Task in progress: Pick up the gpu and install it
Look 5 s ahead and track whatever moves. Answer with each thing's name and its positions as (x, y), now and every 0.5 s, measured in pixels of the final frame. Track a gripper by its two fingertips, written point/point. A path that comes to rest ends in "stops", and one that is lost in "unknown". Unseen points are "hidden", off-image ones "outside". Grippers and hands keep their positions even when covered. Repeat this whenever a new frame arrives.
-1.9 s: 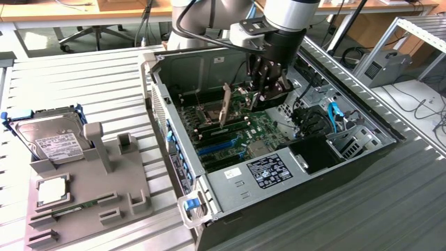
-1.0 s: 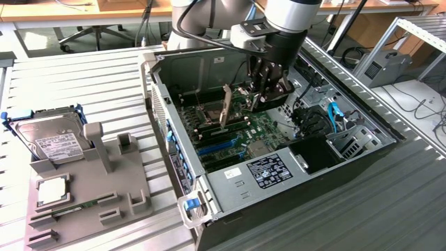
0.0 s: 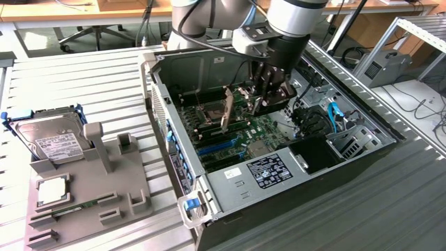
graphics card with metal bracket: (258, 107) (258, 108) (259, 109) (259, 111) (260, 112) (261, 113) (261, 114) (262, 115) (262, 116) stops
gripper: (256, 102)/(261, 109) (256, 104)/(261, 110) (257, 105)/(261, 112) (257, 106)/(262, 113) (258, 107)/(262, 114) (258, 108)/(263, 115) (258, 109)/(263, 116) (259, 111)/(264, 117) (259, 112)/(264, 119) stops

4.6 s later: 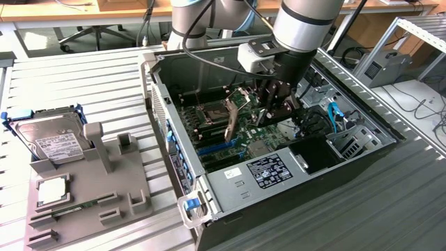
graphics card with metal bracket: (263, 118) (263, 119) (264, 120) (264, 121) (265, 122) (265, 123) (266, 124) (267, 126) (268, 128) stops
gripper: (260, 113)/(265, 120) (260, 114)/(265, 121) (261, 115)/(266, 122) (261, 116)/(266, 123) (262, 118)/(267, 125) (262, 119)/(267, 126) (263, 120)/(268, 127) (264, 123)/(269, 130) (264, 124)/(270, 131) stops

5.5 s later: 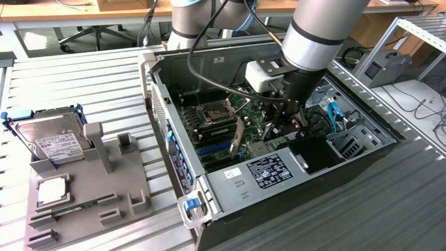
graphics card with metal bracket: (270, 130) (271, 132) (272, 133) (272, 134) (273, 136) (273, 136) (274, 138) (274, 139) stops
gripper: (266, 127)/(271, 134) (266, 128)/(271, 135) (267, 129)/(272, 137) (267, 130)/(272, 138) (268, 131)/(273, 139) (268, 132)/(273, 140) (269, 133)/(274, 141) (269, 134)/(274, 142) stops

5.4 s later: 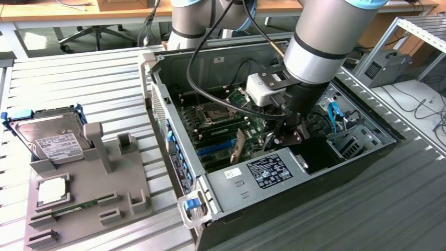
graphics card with metal bracket: (272, 142) (268, 139) (264, 137) (259, 134) (255, 131) (251, 129) (247, 126) (244, 125) (242, 125) (240, 125) (238, 125)
gripper: (267, 136)/(272, 144) (263, 133)/(268, 140) (259, 132)/(264, 139) (255, 130)/(260, 137) (252, 127)/(256, 134) (249, 124)/(254, 131) (246, 123)/(250, 130) (244, 122)/(248, 129) (242, 123)/(246, 130) (240, 124)/(244, 131) (237, 125)/(241, 132)

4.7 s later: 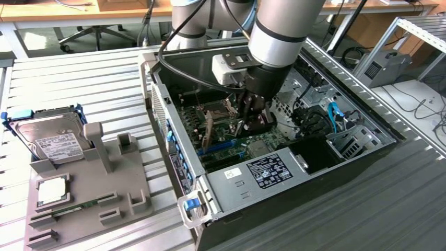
graphics card with metal bracket: (240, 125) (237, 124) (234, 123) (233, 122) (232, 122) (230, 121) (228, 122) (227, 122) (226, 122) (224, 123) (222, 124)
gripper: (239, 125)/(242, 132) (236, 124)/(239, 131) (233, 122)/(237, 129) (232, 121)/(236, 128) (231, 120)/(235, 127) (229, 119)/(233, 126) (228, 120)/(232, 127) (226, 121)/(230, 128) (226, 122)/(230, 129) (224, 123)/(228, 130) (221, 124)/(225, 131)

